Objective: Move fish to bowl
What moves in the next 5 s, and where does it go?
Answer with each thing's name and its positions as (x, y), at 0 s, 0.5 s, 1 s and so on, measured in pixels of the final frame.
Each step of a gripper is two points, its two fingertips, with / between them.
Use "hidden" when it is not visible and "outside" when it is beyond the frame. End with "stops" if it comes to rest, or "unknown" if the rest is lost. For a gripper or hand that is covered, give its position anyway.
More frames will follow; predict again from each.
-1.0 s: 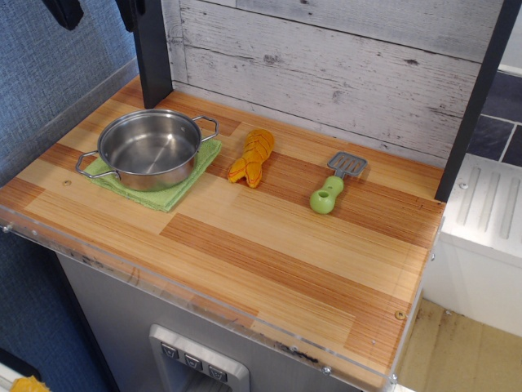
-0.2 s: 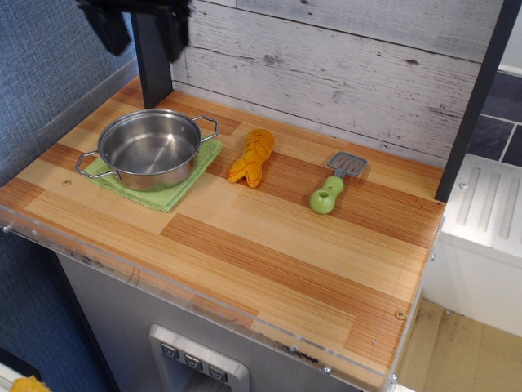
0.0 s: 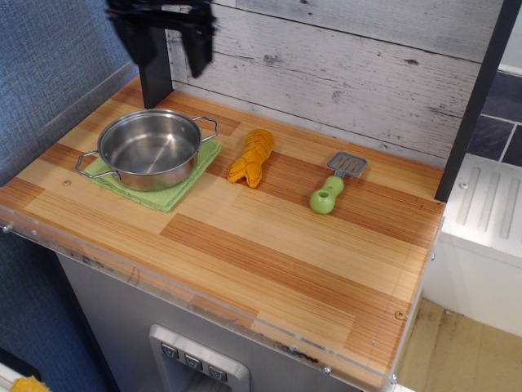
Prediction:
orange plush fish: (252, 158) (252, 158) (253, 158) (254, 158) (236, 135) (212, 106) (188, 77) (138, 90) (133, 121) (141, 145) (145, 152)
black robot gripper: (144, 65)/(197, 76) (193, 101)/(243, 119) (222, 137)/(265, 154) (238, 157)/(266, 170) (222, 138)/(248, 149) (198, 109)/(224, 120) (175, 80)/(200, 90) (120, 94)/(147, 103) (115, 126)/(141, 136) (126, 152)/(151, 161) (126, 157)/(159, 167)

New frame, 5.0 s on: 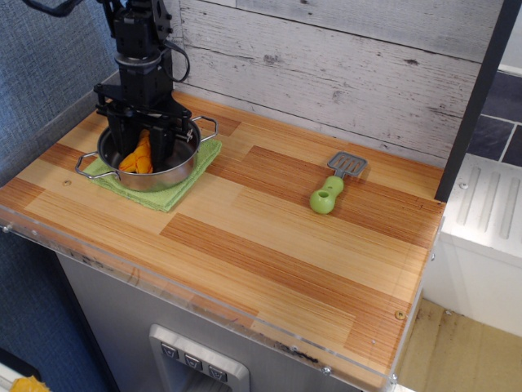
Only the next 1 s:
black robot gripper: (126, 157)/(159, 167) (128, 153)/(174, 166) (140, 101)/(190, 118)

